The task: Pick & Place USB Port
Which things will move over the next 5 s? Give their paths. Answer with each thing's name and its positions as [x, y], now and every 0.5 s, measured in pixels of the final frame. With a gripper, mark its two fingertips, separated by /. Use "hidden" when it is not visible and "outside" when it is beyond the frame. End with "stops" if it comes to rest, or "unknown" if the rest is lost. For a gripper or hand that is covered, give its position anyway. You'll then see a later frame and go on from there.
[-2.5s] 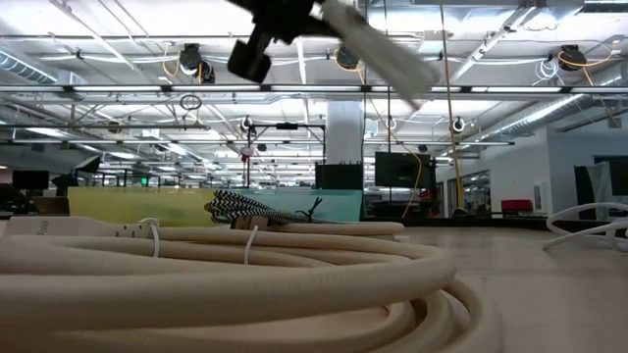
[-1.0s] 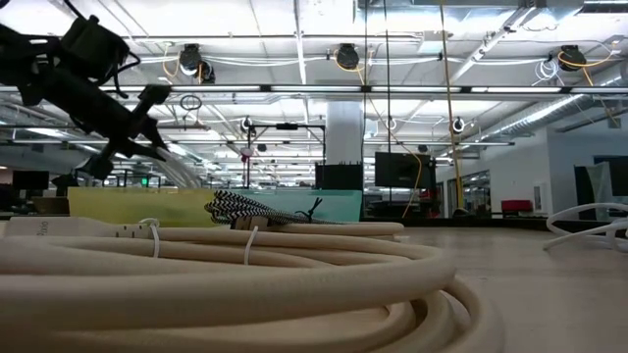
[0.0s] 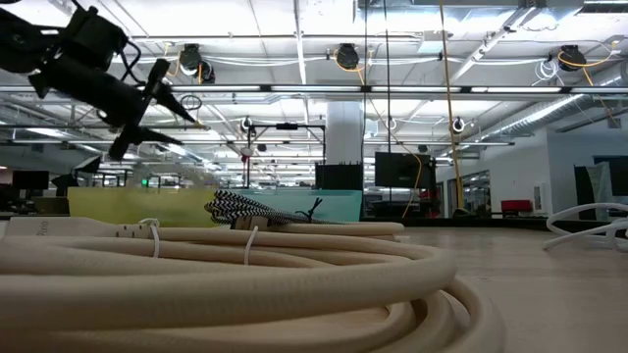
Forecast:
black-and-white braided cable: [270, 212] [270, 212] [270, 212] [270, 212] [270, 212] [270, 212] [270, 212] [273, 211] [281, 186] hidden hidden
coiled beige cable: [319, 232] [319, 232] [319, 232] [319, 232] [319, 232] [319, 232] [319, 232] [326, 231] [336, 231] stops
robot's left gripper: [186, 144]/[196, 122] [194, 119]/[194, 119] [183, 29]/[183, 29] outside [301, 61]/[303, 56] [280, 170]/[302, 157] [287, 182]/[311, 169] [282, 222]/[307, 211] [300, 197]/[301, 196] outside outside

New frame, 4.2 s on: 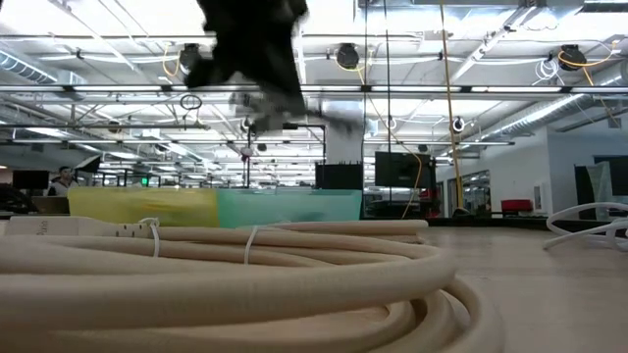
black-and-white braided cable: [292, 112] hidden hidden hidden hidden hidden hidden hidden hidden hidden [306, 125]
robot's left gripper: [302, 109]/[302, 109] outside outside outside outside outside outside outside outside outside outside
robot's right gripper: outside outside outside outside outside outside outside outside outside [305, 68]/[306, 69] [302, 130]/[303, 130]

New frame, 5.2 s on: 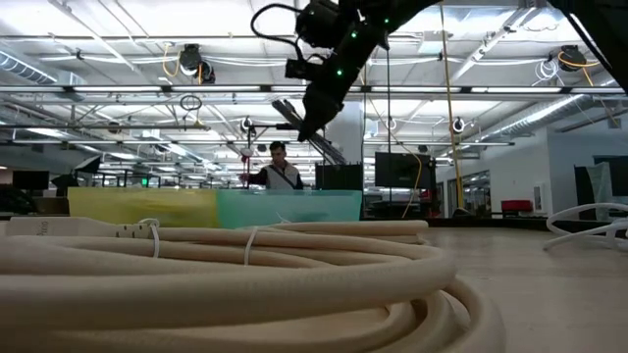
coiled beige cable: [339, 231] [339, 231] [339, 231] [339, 231] [339, 231] [333, 233] [292, 233] [283, 233] stops
robot's left gripper: outside outside outside [150, 14]/[151, 12] [147, 36]/[148, 34] [150, 35]/[151, 33] [153, 35]/[154, 33] [154, 36]/[155, 33] [164, 41]/[165, 39] [157, 34]/[158, 32] [148, 26]/[149, 24]
robot's right gripper: [301, 136]/[302, 135] [298, 141]/[301, 137] [291, 107]/[295, 108] [374, 57]/[370, 65] [380, 172]/[382, 177] [390, 209]/[392, 213] [391, 258]/[395, 263] [382, 216]/[383, 219] [293, 92]/[299, 109] [314, 176]/[324, 188] [331, 255]/[342, 251]

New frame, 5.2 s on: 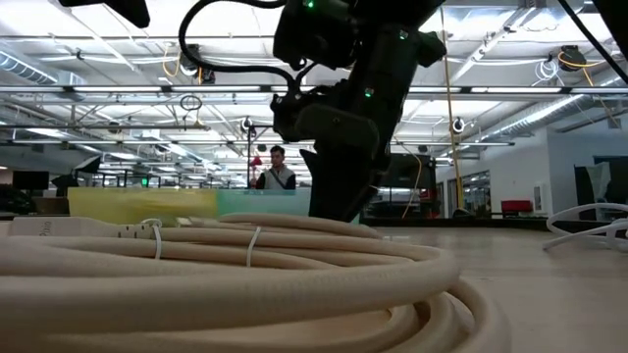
coiled beige cable: [285, 228] [294, 138] [303, 47] [327, 11] [328, 6] [325, 10] [323, 14] [320, 12] [322, 20] [313, 28] [256, 69]
robot's left gripper: [148, 26]/[149, 24] [151, 26]/[152, 24] [182, 29]/[184, 27] outside [256, 39]/[258, 15] outside outside outside outside [297, 12]/outside [272, 36]/[274, 33]
robot's right gripper: [364, 282]/[370, 270] [381, 260]/[382, 258] [333, 47]/[333, 47] outside outside [333, 9]/[334, 9] [336, 14]/[337, 14] [334, 9]/[335, 10] [337, 21]/[337, 21] [333, 24]/[333, 25] outside

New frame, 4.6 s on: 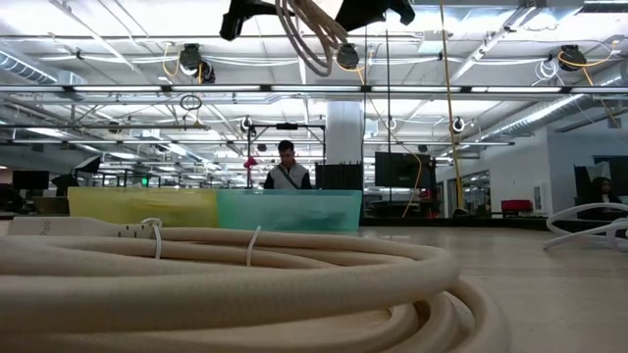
coiled beige cable: [311, 29] [242, 79] [193, 132] [176, 163] [169, 176] [163, 186] stops
robot's left gripper: [296, 13]/outside [246, 59]/[248, 57] [183, 127]/[185, 126] [168, 158]/[170, 156] [150, 181]/[163, 169] [114, 165]/[134, 157] [140, 71]/[140, 69] [106, 15]/[107, 13] [68, 66]/[68, 65] outside outside
robot's right gripper: [333, 24]/[333, 24] outside outside outside outside outside outside outside outside outside outside

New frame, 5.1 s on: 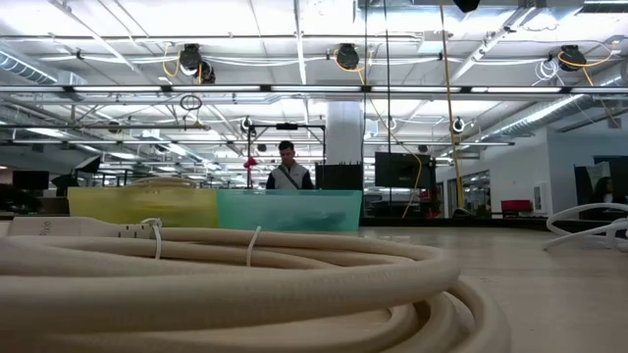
thin black cable: hidden hidden hidden hidden hidden hidden hidden hidden [318, 127] [317, 149] [314, 172]
robot's right gripper: outside outside outside outside outside outside outside outside [331, 71]/[331, 71] [312, 154]/[312, 154] [318, 159]/[319, 157]

